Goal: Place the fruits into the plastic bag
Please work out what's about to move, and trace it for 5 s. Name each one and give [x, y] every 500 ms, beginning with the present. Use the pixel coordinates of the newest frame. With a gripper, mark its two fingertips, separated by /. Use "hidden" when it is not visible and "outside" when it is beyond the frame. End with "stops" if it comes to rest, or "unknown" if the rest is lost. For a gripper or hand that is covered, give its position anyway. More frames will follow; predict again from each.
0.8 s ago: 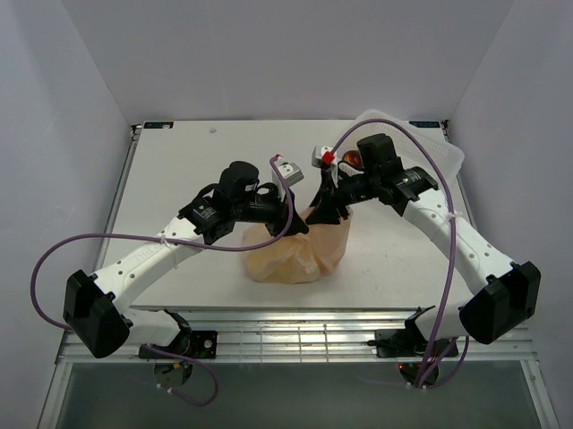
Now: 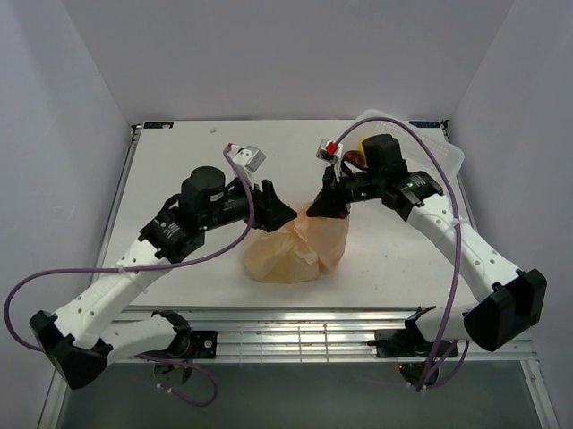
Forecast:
robot's left gripper: [281, 205]/[296, 213] [300, 215]/[300, 215] [297, 210]/[301, 212] [302, 220]/[302, 220] [281, 214]/[299, 217] [297, 223]/[315, 222] [308, 218]/[308, 218] [315, 227]/[315, 227] [313, 232]/[313, 232] [302, 233]/[302, 233] [305, 235]/[305, 235]
robot's right gripper: [306, 212]/[306, 212] [307, 213]/[307, 213] [307, 212]/[307, 212] [307, 213]/[307, 212] [311, 206]/[312, 206] [313, 205]/[313, 205] [314, 203]/[314, 203] [313, 206]/[313, 206] [315, 220]/[315, 220] [310, 220]/[315, 213] [303, 228]/[309, 213]

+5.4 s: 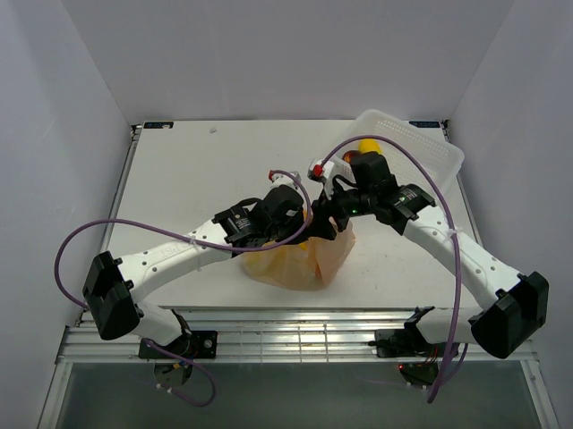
translucent orange plastic bag: [300, 252] [300, 251] [300, 250] [301, 249] [301, 247] [301, 246] [301, 245] [302, 244] stops
robot's left gripper: [308, 234]/[308, 234] [293, 234]/[315, 236] [283, 223]/[307, 242] [278, 220]/[283, 222] [280, 213]/[280, 213] [287, 218]/[287, 218] [290, 215]/[290, 215] [296, 224]/[299, 224] [278, 203]/[307, 212] [278, 184]/[302, 210] [298, 175]/[313, 204]
robot's right gripper: [305, 233]/[312, 217] [311, 227]/[311, 226] [309, 216]/[309, 216] [308, 215]/[309, 215] [309, 207]/[309, 207] [301, 203]/[301, 203] [296, 210]/[296, 210] [312, 195]/[313, 195] [307, 195]/[307, 195] [308, 200]/[308, 200] [307, 212]/[307, 211]

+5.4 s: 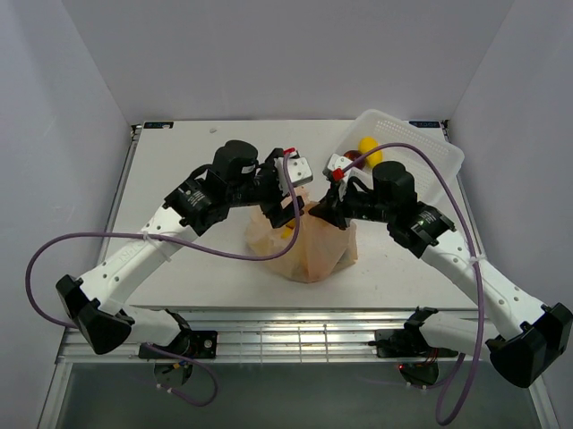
robot's left gripper: [293, 181]/[304, 212] [302, 190]/[310, 220] [301, 198]/[301, 198] [297, 185]/[297, 185] [301, 189]/[301, 189] [298, 189]/[298, 189] [296, 187]/[301, 193] [292, 185]/[292, 185] [292, 184]/[292, 184] [278, 183]/[296, 192] [295, 189]/[295, 189]
robot's right gripper: [309, 210]/[309, 210] [310, 211]/[310, 211] [311, 206]/[311, 206] [307, 210]/[312, 200] [300, 199]/[308, 184] [302, 189]/[302, 188] [307, 185]/[307, 185] [307, 184]/[307, 184] [307, 177]/[308, 177] [319, 184]/[320, 184] [317, 186]/[317, 186]

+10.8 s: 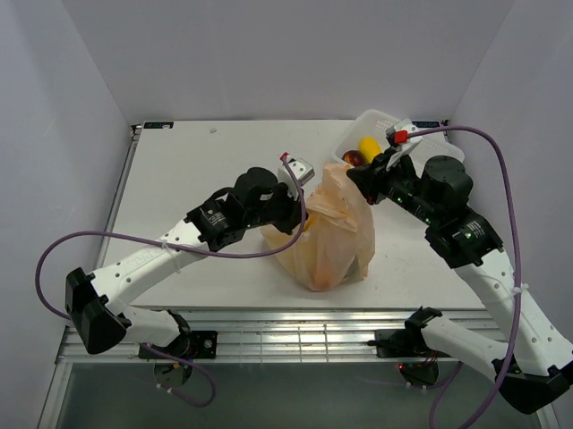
translucent orange plastic bag: [323, 231] [320, 229] [316, 227] [312, 226] [308, 224] [305, 223] [301, 221] [297, 219] [294, 218] [290, 216] [286, 215]
robot's left gripper: [308, 216]/[308, 216] [320, 234]/[320, 234] [306, 226]/[306, 226] [302, 216]/[302, 216] [298, 212]/[298, 212] [279, 201]/[279, 201] [247, 191]/[247, 191] [262, 214]/[283, 209] [258, 160]/[285, 161] [263, 151]/[294, 154] [260, 153]/[290, 156]
robot's right gripper: [348, 170]/[348, 170] [345, 154]/[346, 154] [364, 167]/[366, 167] [364, 193]/[389, 186] [342, 205]/[368, 186] [352, 177]/[353, 176] [322, 163]/[322, 162] [327, 194]/[343, 171] [353, 201]/[378, 183] [310, 209]/[333, 193] [310, 183]/[316, 181]

